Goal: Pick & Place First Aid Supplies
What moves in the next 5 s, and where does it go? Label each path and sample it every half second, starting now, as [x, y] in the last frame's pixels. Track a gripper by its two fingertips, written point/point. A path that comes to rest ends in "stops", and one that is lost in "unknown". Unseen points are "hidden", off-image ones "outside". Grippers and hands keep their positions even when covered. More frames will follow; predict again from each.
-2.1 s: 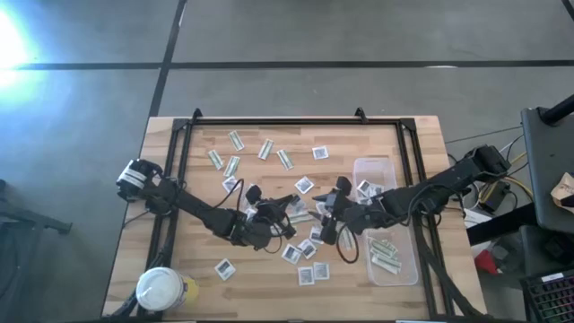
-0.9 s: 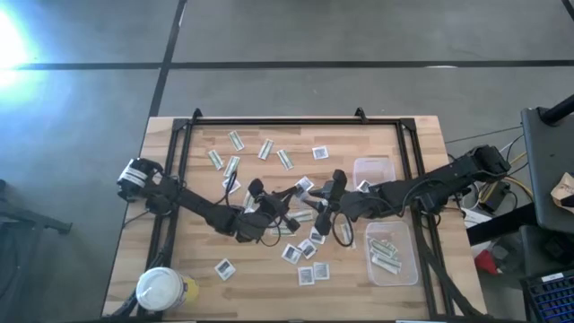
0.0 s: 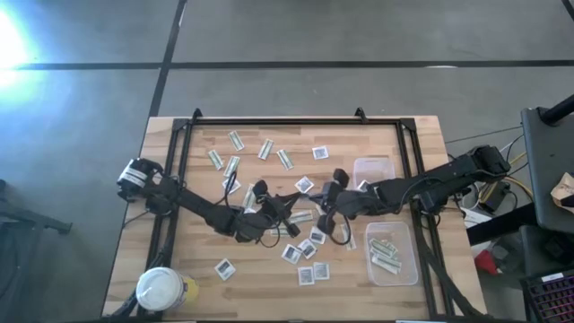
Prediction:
white square wipe packet: [303, 196] [311, 201] [325, 202] [327, 204] [326, 205] hidden [327, 203] [327, 201] [327, 198] [348, 195] [370, 191]
robot's left gripper: [300, 192]/[300, 192] [298, 191]/[302, 196] [297, 195]/[303, 204] [291, 190]/[296, 198] [279, 184]/[284, 191] stops
robot's right gripper: [310, 198]/[310, 198] [313, 200]/[313, 200] [329, 203]/[329, 203] [332, 213]/[333, 206] [330, 215]/[329, 207] [328, 210]/[328, 202] [330, 211]/[330, 205] [331, 206]/[331, 206] [332, 205]/[332, 205] [352, 191]/[352, 191] [372, 188]/[372, 188]

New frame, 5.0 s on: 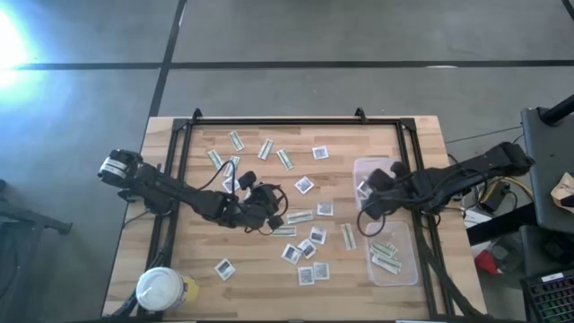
robot's left gripper: [280, 185]/[285, 193] [280, 186]/[285, 194] [280, 186]/[285, 194] [279, 187]/[283, 195] [275, 200]/[279, 207] [252, 197]/[257, 203] [244, 197]/[251, 200] [245, 199]/[252, 203] [242, 197]/[249, 200] [241, 198]/[248, 201] [247, 201]/[253, 205]

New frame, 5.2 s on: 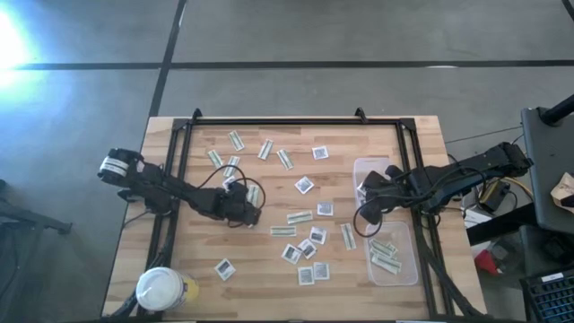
wrapped adhesive bandage: [252, 196] [254, 196] [255, 195] [257, 195] [274, 198] [282, 200] [283, 199] [284, 199] [290, 200] [296, 202] [300, 203]
robot's left gripper: [245, 201]/[251, 205] [243, 200]/[249, 203] [245, 199]/[245, 200] [253, 201]/[253, 201] [270, 204]/[270, 204] [276, 207]/[276, 207] [276, 207]/[276, 207] [277, 205]/[277, 205] [278, 201]/[278, 201] [286, 205]/[286, 205] [297, 209]/[297, 209]
robot's right gripper: [368, 196]/[370, 193] [368, 196]/[369, 194] [367, 196]/[369, 193] [367, 202]/[368, 199] [353, 218]/[354, 216] [344, 228]/[344, 225] [338, 231]/[338, 229] [335, 229]/[336, 224] [331, 226]/[332, 216] [328, 218]/[330, 209] [317, 214]/[321, 206]

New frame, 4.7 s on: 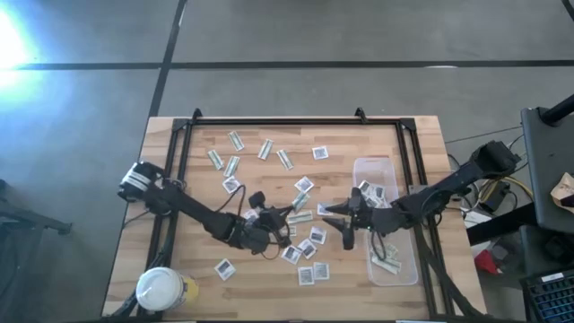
wrapped adhesive bandage: [299, 203] [300, 203] [302, 203] [303, 204] [302, 205] [306, 205] [329, 196] [357, 191] [373, 195] [374, 199] [370, 202]
robot's left gripper: [292, 207]/[292, 207] [297, 209]/[297, 209] [297, 209]/[297, 209] [297, 208]/[297, 208] [297, 209]/[297, 209] [297, 212]/[298, 214] [294, 208]/[298, 216] [280, 201]/[284, 209] [268, 192]/[272, 200] [263, 195]/[267, 202] [267, 201]/[270, 207]
robot's right gripper: [323, 218]/[325, 209] [316, 210]/[320, 202] [311, 203]/[315, 196] [303, 206]/[306, 201] [304, 205]/[304, 205] [308, 206]/[308, 206] [327, 200]/[327, 200] [355, 185]/[355, 185] [373, 186]/[373, 185] [373, 193]/[373, 193] [371, 195]/[372, 195]

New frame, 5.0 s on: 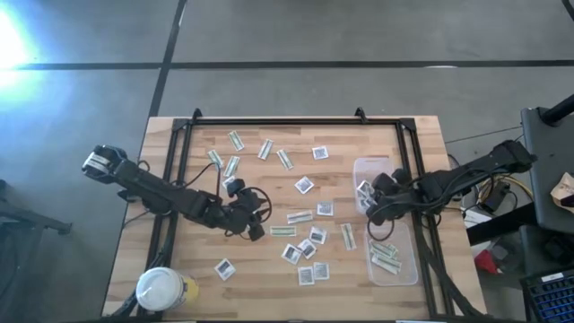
wrapped adhesive bandage: [370, 203] [373, 207] [376, 220] [381, 243] [382, 252] stops
robot's left gripper: [267, 201]/[270, 207] [267, 200]/[270, 207] [267, 201]/[270, 207] [267, 201]/[270, 207] [267, 201]/[270, 207] [267, 201]/[270, 207] [267, 200]/[270, 207] [257, 194]/[261, 201] [250, 190]/[254, 196] [240, 190]/[248, 200] [232, 193]/[239, 204]
robot's right gripper: [371, 195]/[371, 195] [372, 199]/[372, 199] [381, 231]/[381, 230] [388, 260]/[388, 260] [389, 264]/[389, 264] [391, 268]/[392, 266] [392, 261]/[394, 255] [381, 244]/[382, 240] [378, 241]/[379, 238] stops

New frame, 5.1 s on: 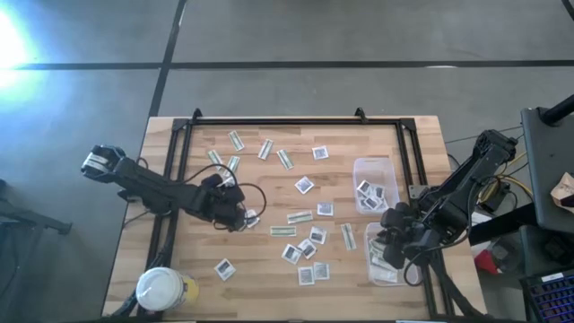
white square wipe packet: [231, 185] [231, 185] [231, 185] [231, 185] hidden hidden hidden [246, 189] [261, 194] [269, 214] [269, 214]
robot's left gripper: [232, 193]/[238, 204] [231, 199]/[234, 211] [229, 194]/[232, 206] [228, 186]/[233, 197] [226, 183]/[231, 193] [225, 187]/[227, 193] [228, 188]/[228, 188] [243, 196]/[243, 196] [257, 199]/[257, 199] [270, 203]/[270, 203] [268, 208]/[268, 209]

